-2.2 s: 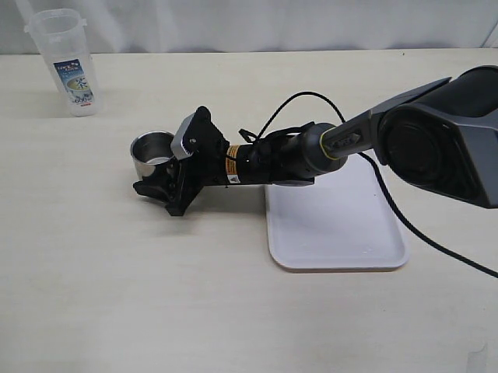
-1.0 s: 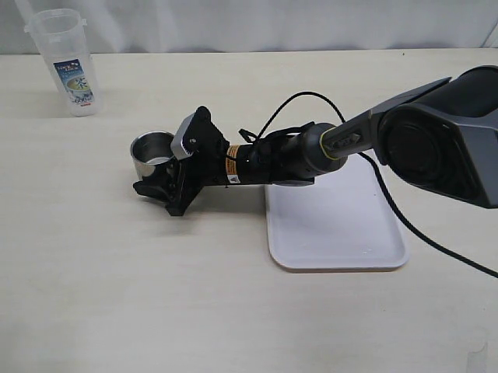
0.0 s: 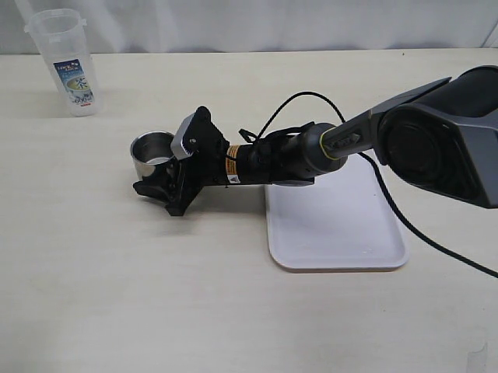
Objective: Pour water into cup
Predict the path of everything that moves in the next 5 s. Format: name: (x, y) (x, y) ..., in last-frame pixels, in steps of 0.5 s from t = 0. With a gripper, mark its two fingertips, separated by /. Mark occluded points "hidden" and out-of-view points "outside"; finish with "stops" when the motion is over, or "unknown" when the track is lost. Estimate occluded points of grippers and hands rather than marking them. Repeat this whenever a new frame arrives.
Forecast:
stainless steel cup: (156, 164) (156, 164) (156, 164) (156, 163) (156, 163) (193, 136) (240, 102) (292, 100) (317, 121) (315, 139) (308, 155)
robot's right gripper: (133, 186)/(152, 154) (133, 186)/(152, 154) (133, 186)/(152, 154) (133, 186)/(152, 154) (133, 185)/(152, 153) (128, 161)/(148, 128) (190, 109)/(213, 79) (267, 111)/(292, 85) (291, 131)/(315, 105) (286, 160)/(306, 132) (280, 179)/(295, 146)

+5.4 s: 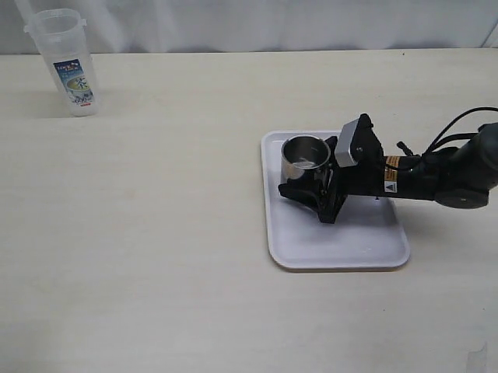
robot's right gripper: (279, 187)/(292, 155) (279, 186)/(293, 155) (279, 183)/(294, 152) (278, 182)/(297, 147) (277, 184)/(297, 148) (275, 180)/(298, 137) (276, 149)/(301, 102) (283, 87)/(316, 37) (302, 42)/outside outside outside

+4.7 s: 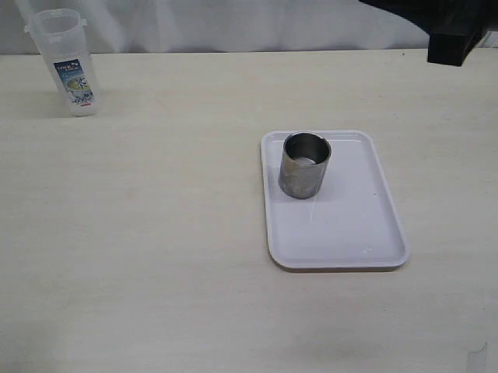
robot's right gripper: outside outside outside outside outside (495, 80)/outside outside outside outside outside outside

